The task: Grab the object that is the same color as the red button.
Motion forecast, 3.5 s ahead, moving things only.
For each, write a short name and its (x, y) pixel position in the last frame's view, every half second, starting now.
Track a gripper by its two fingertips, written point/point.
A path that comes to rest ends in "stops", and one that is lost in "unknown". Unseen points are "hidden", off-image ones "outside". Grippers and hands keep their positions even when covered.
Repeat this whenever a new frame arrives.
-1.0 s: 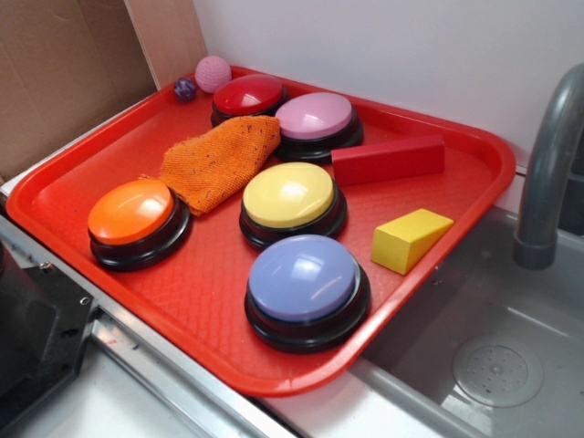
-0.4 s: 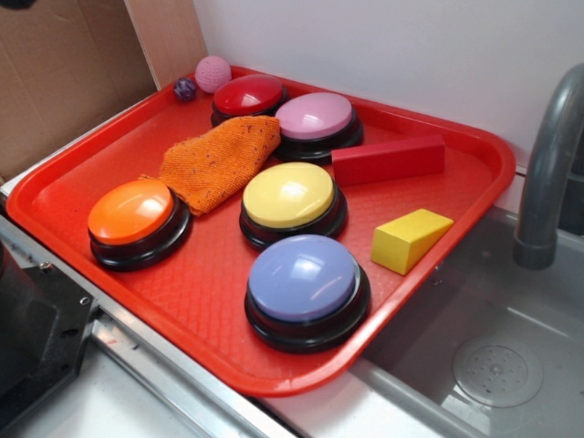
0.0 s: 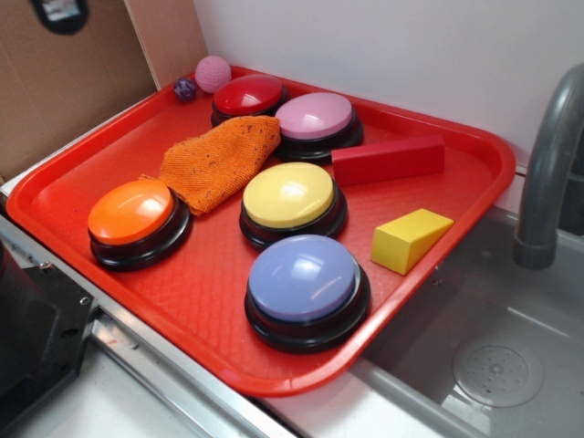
red rectangular block: (389, 160) (389, 160) (389, 160) (389, 160) (388, 160) (388, 160) (373, 142) (326, 78)
robot's right gripper: outside/(92, 23) (224, 9)/(229, 57) (329, 56)/(331, 103) (376, 103)/(380, 146) (397, 134)/(398, 179) (414, 148)/(413, 174) (402, 144)/(401, 165) (355, 77)/(355, 95)

